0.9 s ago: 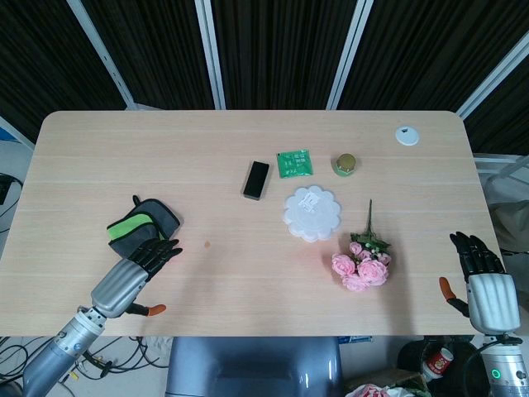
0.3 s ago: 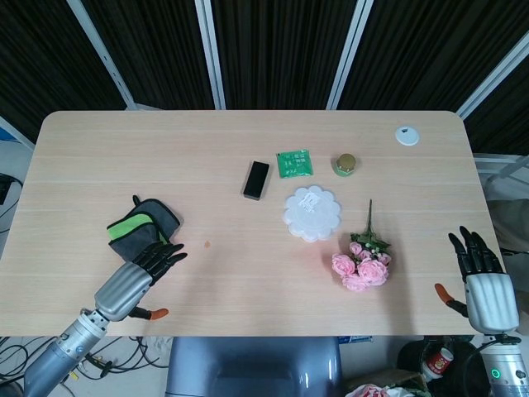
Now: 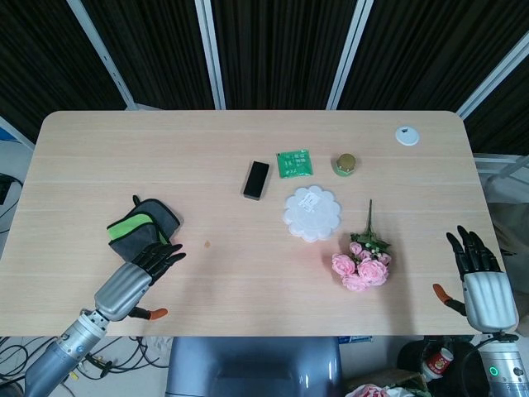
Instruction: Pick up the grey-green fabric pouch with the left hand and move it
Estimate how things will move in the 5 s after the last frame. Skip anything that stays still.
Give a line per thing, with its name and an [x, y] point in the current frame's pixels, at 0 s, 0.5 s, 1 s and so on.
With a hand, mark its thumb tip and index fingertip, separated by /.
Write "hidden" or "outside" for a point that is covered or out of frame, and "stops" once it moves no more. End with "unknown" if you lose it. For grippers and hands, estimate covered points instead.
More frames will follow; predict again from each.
grey-green fabric pouch: [145, 234] [145, 234] [145, 234] [145, 234] [145, 234] [149, 230] [155, 223] [181, 221] [208, 233] [204, 237] [184, 217]
left robot hand: [166, 311]/[185, 255] [164, 309]/[184, 253] [137, 280]/[151, 222] [124, 272]/[139, 221] [123, 265]/[138, 216] [131, 253]/[143, 218] [137, 240]/[150, 218] [162, 235]/[177, 216] [188, 244]/[205, 228] [190, 248]/[203, 232] [171, 228]/[184, 212]
right robot hand: [435, 285]/[448, 233] [433, 287]/[444, 235] [433, 287]/[444, 235] [431, 286]/[441, 234] stops

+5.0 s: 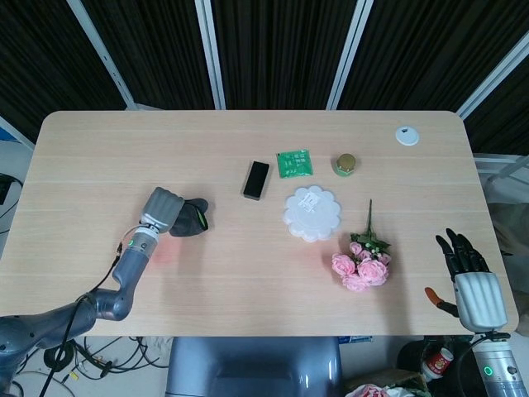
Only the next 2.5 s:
grey-green fabric pouch: [184, 217] [198, 222] [228, 242] [209, 230] [155, 204] [117, 200]
left robot hand: [171, 228]/[184, 212] [184, 235]/[199, 218] [215, 256]/[230, 239] [197, 243]/[211, 227] [141, 218]/[154, 201] [96, 213]/[106, 157]

